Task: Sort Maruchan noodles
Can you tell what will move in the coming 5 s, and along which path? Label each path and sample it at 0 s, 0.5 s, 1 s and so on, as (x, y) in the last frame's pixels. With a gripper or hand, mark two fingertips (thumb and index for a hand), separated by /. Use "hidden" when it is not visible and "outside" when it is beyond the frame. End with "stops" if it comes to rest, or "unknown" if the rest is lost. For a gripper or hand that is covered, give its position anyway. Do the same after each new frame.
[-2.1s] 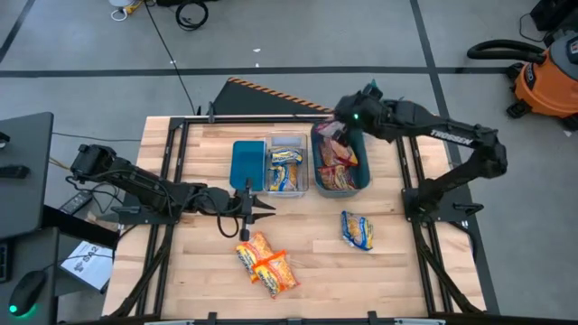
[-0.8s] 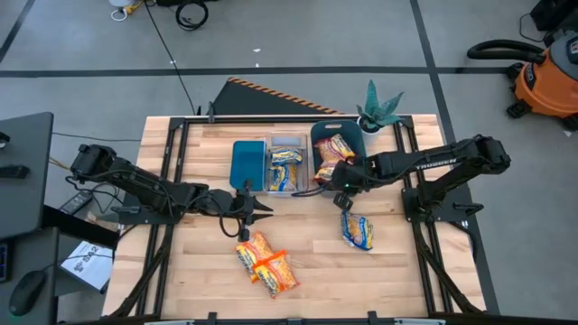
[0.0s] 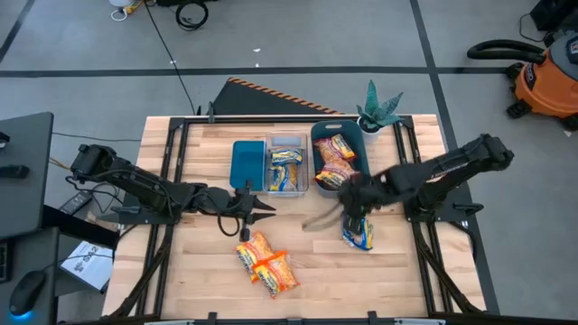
blue noodle packet: (357, 230) (357, 230) (357, 230) (354, 230) (316, 214) (293, 179) stops
robot's left gripper: (276, 210)/(275, 215) (278, 205)/(278, 209) (278, 201)/(277, 205) (276, 203)/(276, 207) (274, 203)/(273, 207) (272, 203)/(272, 208) (270, 205)/(270, 210) (265, 226)/(265, 230) (267, 243)/(267, 246) (282, 247)/(284, 254) (278, 253)/(280, 259)
robot's right gripper: (343, 213)/(345, 209) (349, 239)/(349, 234) (352, 238)/(352, 232) (354, 236)/(354, 236) (322, 219)/(322, 219) (295, 173)/(295, 173) (292, 179)/(292, 175) (308, 188)/(308, 183) (311, 182)/(311, 177) (313, 190)/(314, 185) (317, 196)/(317, 191)

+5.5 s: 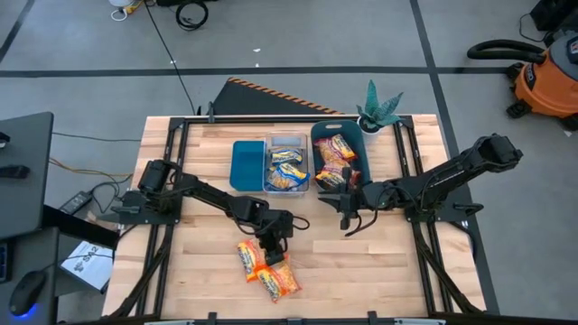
orange noodle packet: (278, 279) (272, 266) (256, 203) (245, 153) (246, 162) (244, 168) (247, 170) stops
robot's left gripper: (279, 259)/(280, 261) (277, 254)/(277, 254) (262, 204)/(262, 204) (245, 148)/(245, 148) (244, 149)/(244, 149) (251, 155)/(252, 155) (258, 163)/(258, 164) (261, 168)/(263, 176) (260, 221)/(263, 229) (249, 228)/(255, 235) (251, 223)/(256, 231)

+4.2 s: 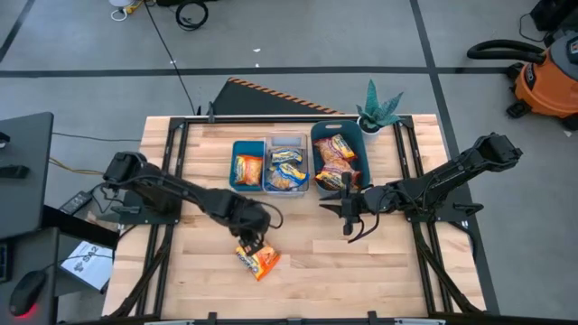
orange noodle packet: (257, 255) (257, 255) (258, 259) (258, 269) (258, 269) (256, 271) (254, 272) (254, 272) (254, 272) (251, 266) (250, 259)
robot's left gripper: (249, 232)/(254, 240) (252, 223)/(257, 231) (251, 228)/(256, 235) (247, 248)/(251, 255) (283, 245)/(287, 252) (273, 251)/(277, 259) (257, 247)/(262, 255) (250, 248)/(255, 256) (258, 244)/(263, 251) (259, 247)/(262, 252) (263, 245)/(263, 245)

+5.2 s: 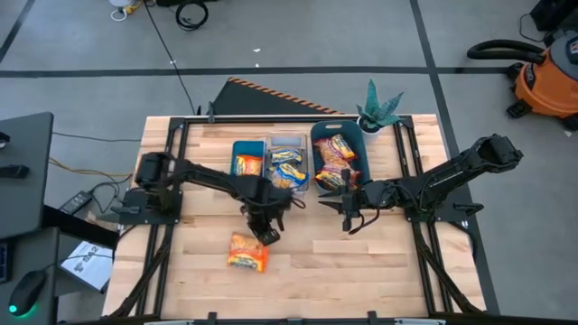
orange noodle packet: (248, 252) (244, 203) (244, 167) (244, 171) (243, 174) stops
robot's left gripper: (262, 242)/(263, 242) (253, 196)/(253, 196) (253, 150)/(253, 150) (258, 166)/(258, 168) (248, 159)/(251, 165) (246, 163)/(249, 169) (243, 158)/(245, 165) (233, 159)/(235, 166) (220, 169)/(221, 178) (222, 176)/(222, 183) (222, 176)/(222, 183)
robot's right gripper: (318, 202)/(318, 197) (318, 202)/(318, 197) (318, 202)/(318, 197) (318, 201)/(318, 196) (319, 200)/(319, 195) (336, 186)/(337, 184) (351, 168)/(351, 168) (369, 156)/(369, 156) (374, 154)/(375, 153) stops

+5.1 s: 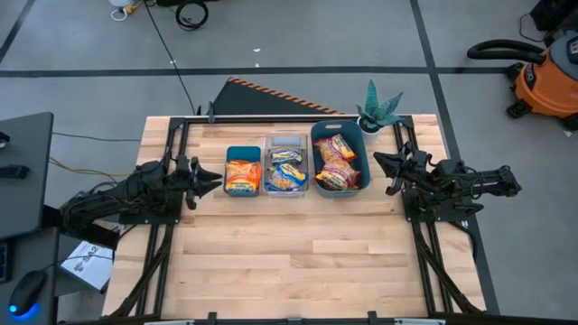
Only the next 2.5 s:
human hand: outside outside (1, 302)/(13, 285) (2, 297)/(18, 280) (3, 297)/(21, 282) (5, 299)/(24, 283)

